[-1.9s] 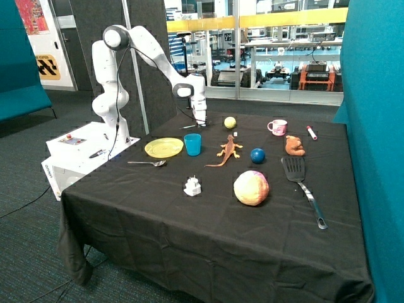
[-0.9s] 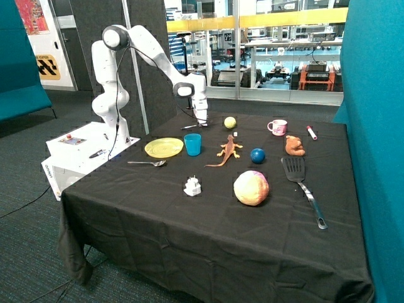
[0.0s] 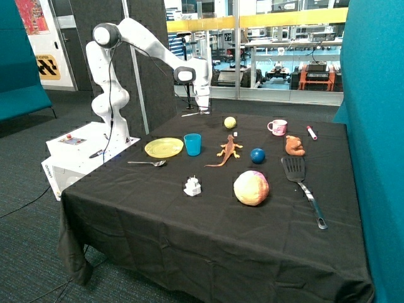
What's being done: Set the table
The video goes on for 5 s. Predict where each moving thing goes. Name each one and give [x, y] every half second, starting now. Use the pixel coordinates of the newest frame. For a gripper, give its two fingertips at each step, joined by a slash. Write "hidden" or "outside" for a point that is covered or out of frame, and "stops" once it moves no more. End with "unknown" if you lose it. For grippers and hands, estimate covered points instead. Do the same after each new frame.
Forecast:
metal fork: [198, 114] [196, 110] [193, 108] [189, 108] [184, 110] [178, 114] [172, 118] [166, 121] [160, 126] [155, 131] [152, 135]
gripper: [203, 114]/[203, 114] [201, 110]/[201, 110] [198, 109]/[198, 108] [193, 108]/[193, 108] [187, 110]/[187, 110] [181, 115]/[182, 114] [175, 118]/[175, 118] [168, 122]/[169, 122] [162, 128]/[163, 127] [156, 132]/[157, 131] [153, 137]/[154, 136]

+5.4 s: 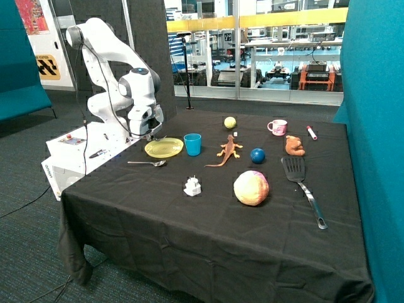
metal fork: [150, 139] [148, 142] [146, 146] [148, 149] [150, 151] [151, 154] stops
gripper: [151, 140]/[151, 139] [148, 143]/[149, 143] [149, 147]/[149, 146] [150, 150]/[151, 150] [152, 152]/[153, 152] [153, 155]/[154, 154] stops

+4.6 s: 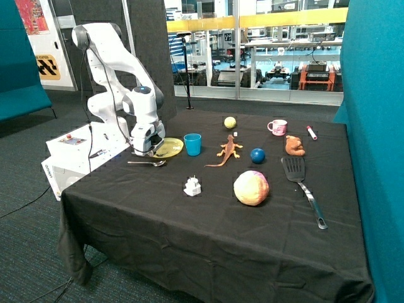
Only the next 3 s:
gripper: [153, 155]/[154, 155] [154, 156]/[154, 155] [154, 156]/[155, 156] [155, 157]/[157, 155] [155, 155]/[158, 152] [157, 148]/[162, 143] [155, 143]/[159, 138]

